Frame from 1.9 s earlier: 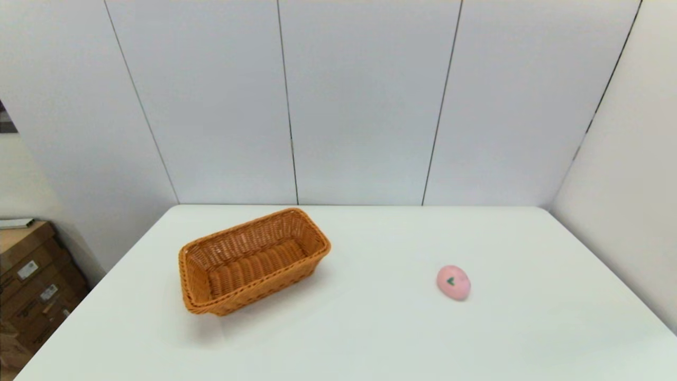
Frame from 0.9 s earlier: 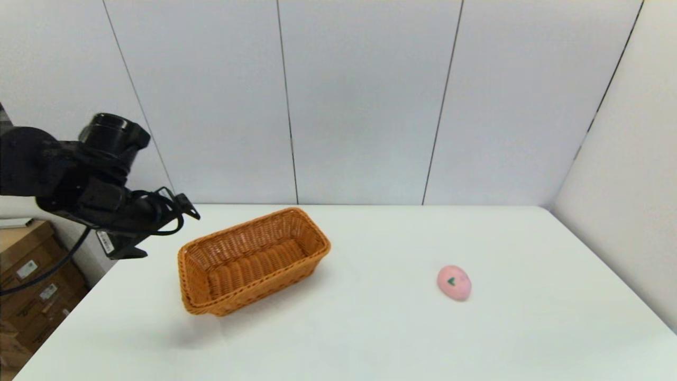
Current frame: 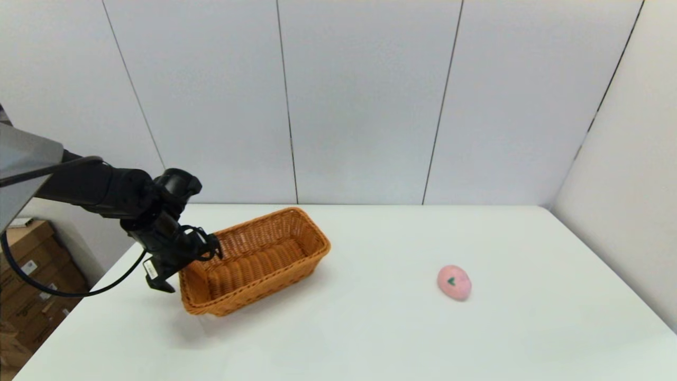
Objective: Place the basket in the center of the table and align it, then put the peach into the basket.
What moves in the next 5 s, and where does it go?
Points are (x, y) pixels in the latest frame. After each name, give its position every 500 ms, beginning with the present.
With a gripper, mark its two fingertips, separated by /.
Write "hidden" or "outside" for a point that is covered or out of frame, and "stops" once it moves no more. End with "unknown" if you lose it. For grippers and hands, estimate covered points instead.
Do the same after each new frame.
brown wicker basket: (254, 262) (254, 262) (254, 262) (258, 258) (266, 247) (290, 240) (332, 240) (375, 276) (405, 307) (394, 309) (389, 312)
robot's left gripper: (173, 291)/(218, 260) (182, 296)/(226, 267) (185, 301)/(224, 276) (201, 292)/(207, 287) (211, 288)/(217, 283) (218, 269)/(223, 264) (261, 265)/(266, 261) (330, 279)/(336, 277) (316, 304)/(323, 303) (309, 306)/(316, 304) (310, 313)/(316, 312)

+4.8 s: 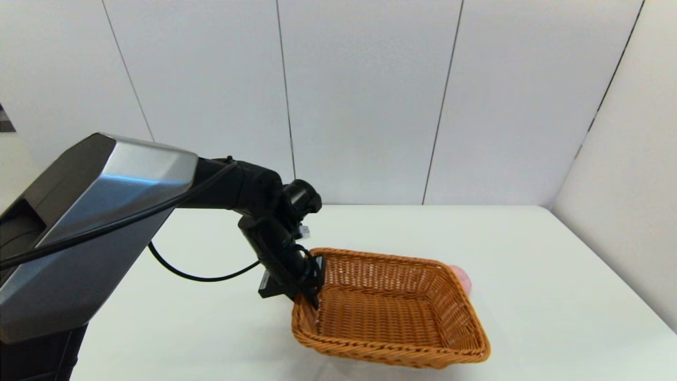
robot's left gripper: (310, 311)/(316, 310) (300, 317)/(324, 312) (284, 284)/(322, 274) (177, 228)/(228, 213) outside/(75, 268) outside outside outside outside outside outside

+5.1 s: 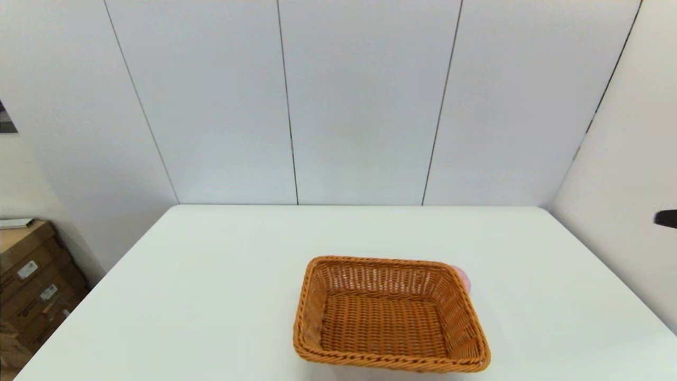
pink peach: (454, 283) (454, 283) (454, 283) (454, 283) (454, 283) (454, 283) (454, 283) (454, 281) (465, 265) (488, 238) (502, 233)
robot's right gripper: (660, 220)/outside (520, 219)/(584, 251) (484, 230)/(537, 264) (463, 252)/(515, 282) (446, 256)/(495, 283) (439, 260)/(486, 285) (438, 268)/(482, 293) (451, 277)/(466, 285) (465, 266)/(468, 267) (490, 236)/(493, 238) (518, 221)/(521, 223)

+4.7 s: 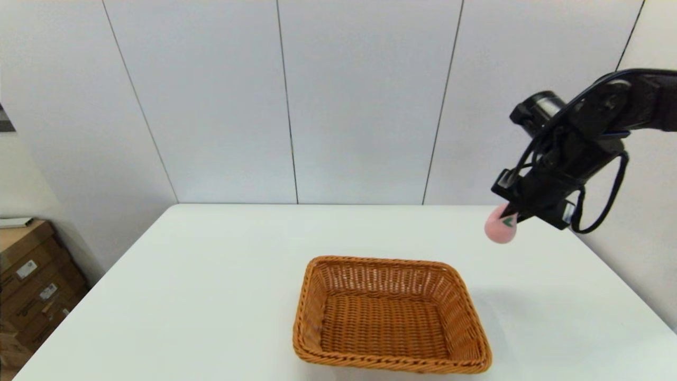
pink peach: (501, 224) (503, 241) (449, 264) (407, 287) (395, 318) (394, 338) stops
robot's right gripper: (505, 223)/(508, 224) (509, 235)/(513, 237) (442, 261)/(446, 261) (402, 289)/(405, 290) (380, 300)/(408, 303) (381, 278)/(426, 287) (493, 233)/(544, 255) (622, 235)/outside outside stops

